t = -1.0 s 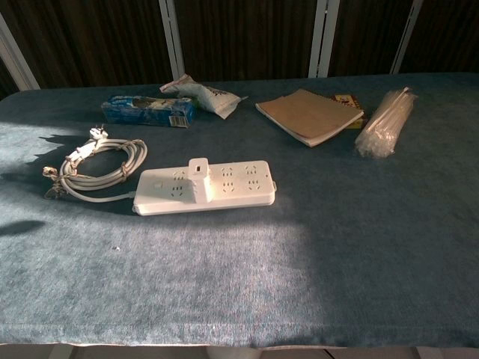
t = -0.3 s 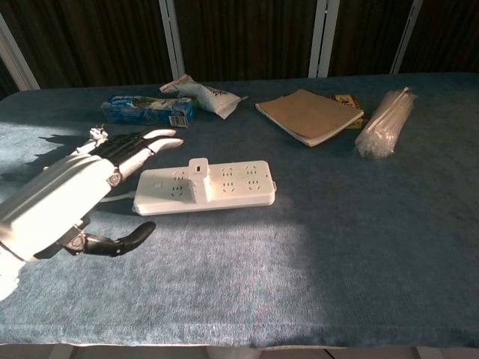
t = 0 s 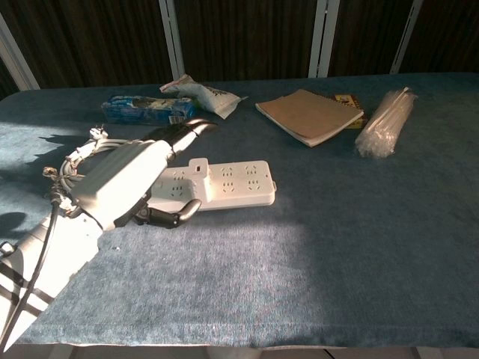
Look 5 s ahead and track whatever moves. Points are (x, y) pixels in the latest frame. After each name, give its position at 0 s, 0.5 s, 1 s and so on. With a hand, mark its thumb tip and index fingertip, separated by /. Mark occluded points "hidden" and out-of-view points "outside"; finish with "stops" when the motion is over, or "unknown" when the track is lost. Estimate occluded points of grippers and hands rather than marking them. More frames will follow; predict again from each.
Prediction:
white charger plug: (199, 180) (199, 180) (199, 180) (200, 182) (205, 184) (203, 182) (198, 182) (196, 182) (195, 184) (174, 141) (83, 172)
left robot hand: (199, 202)/(217, 126) (214, 218)/(234, 155) (210, 209)/(225, 147) (212, 203)/(222, 156) (216, 206)/(227, 174) (216, 203)/(224, 174) (212, 203)/(220, 175) (210, 201)/(217, 174) (209, 201)/(216, 174) (190, 162)/(198, 132) (100, 194)/(110, 150)
right robot hand: outside outside outside outside outside (364, 154)/(308, 135) (318, 176)/(270, 160) (283, 198)/(241, 179) (283, 203)/(240, 184) (290, 184)/(247, 166) (376, 127)/(320, 95)

